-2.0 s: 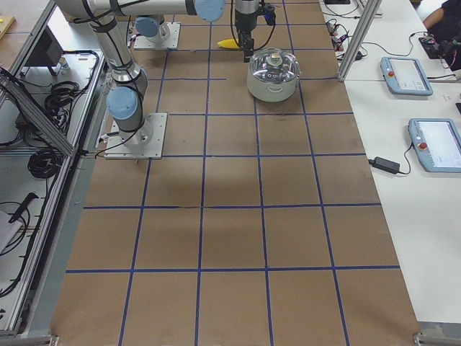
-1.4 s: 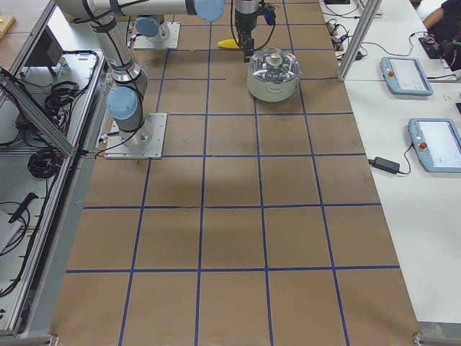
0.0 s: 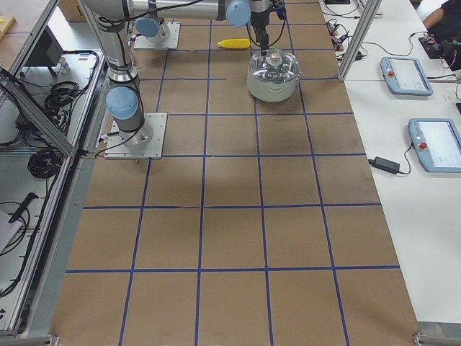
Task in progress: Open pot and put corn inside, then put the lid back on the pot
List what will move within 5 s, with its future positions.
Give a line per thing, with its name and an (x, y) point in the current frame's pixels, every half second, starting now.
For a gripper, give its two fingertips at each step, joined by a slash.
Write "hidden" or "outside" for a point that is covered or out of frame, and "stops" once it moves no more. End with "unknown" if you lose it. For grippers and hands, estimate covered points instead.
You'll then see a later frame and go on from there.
robot's right gripper: (259, 43)/(264, 56) (267, 46)/(272, 58) (266, 48)/(272, 60) (266, 51)/(273, 62) (268, 52)/(275, 63) (270, 55)/(276, 66) (271, 56)/(276, 65) (273, 54)/(278, 62) (274, 56)/(277, 62) (276, 55)/(279, 61) (281, 49)/(286, 56)

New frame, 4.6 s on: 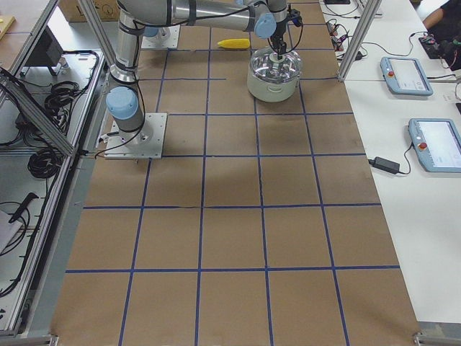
glass pot lid: (276, 63) (278, 66) (281, 68) (282, 70) (277, 69) (271, 68) (267, 68) (264, 68) (263, 68) (266, 67) (269, 67)
yellow corn cob: (234, 44) (234, 44) (234, 44) (234, 44) (235, 42) (235, 41) (247, 41) (260, 42) (272, 45) (272, 54) (272, 62)
robot's left gripper: outside outside (248, 17)/(247, 27) (241, 33)/(241, 42) (242, 40)/(242, 48) (244, 41)/(244, 45) (254, 33)/(255, 35) (271, 29)/(272, 31) (282, 47)/(283, 50) (282, 57)/(282, 60) (282, 62)/(283, 65)
robot's right gripper: (276, 53)/(280, 59) (283, 50)/(288, 57) (288, 55)/(292, 62) (285, 57)/(289, 65) (280, 55)/(283, 63) (274, 57)/(277, 65) (262, 55)/(265, 64) (261, 56)/(264, 64) (265, 55)/(268, 63) (269, 54)/(272, 62) (271, 54)/(274, 62)

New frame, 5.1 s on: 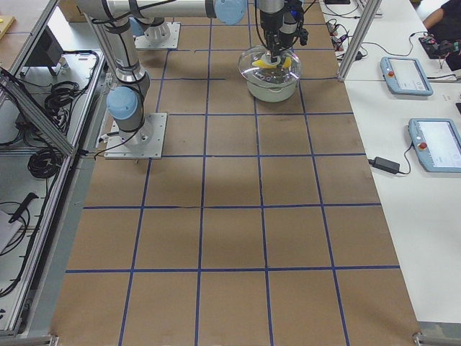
yellow corn cob: (272, 63) (273, 68) (273, 73) stops
robot's left gripper: (282, 62)/(283, 66) (283, 57)/(284, 69) (284, 41)/(287, 52) (276, 2)/(279, 13) outside outside outside stops

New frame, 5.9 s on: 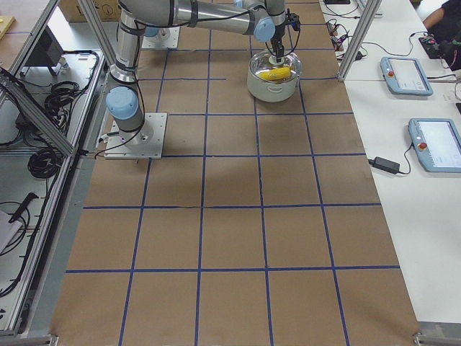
robot's right gripper: (276, 56)/(279, 62) (276, 55)/(279, 62) (276, 56)/(278, 62) (275, 56)/(278, 62) (275, 56)/(278, 62) (274, 56)/(277, 62) (274, 54)/(278, 62) (280, 47)/(284, 57) (282, 45)/(286, 55) (274, 43)/(279, 53) (263, 47)/(268, 59)

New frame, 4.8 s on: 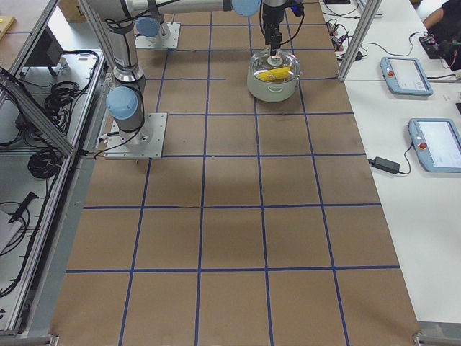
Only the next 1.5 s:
robot's right gripper: (268, 45)/(273, 55) (254, 53)/(259, 65) (247, 53)/(251, 65) (245, 48)/(249, 61)

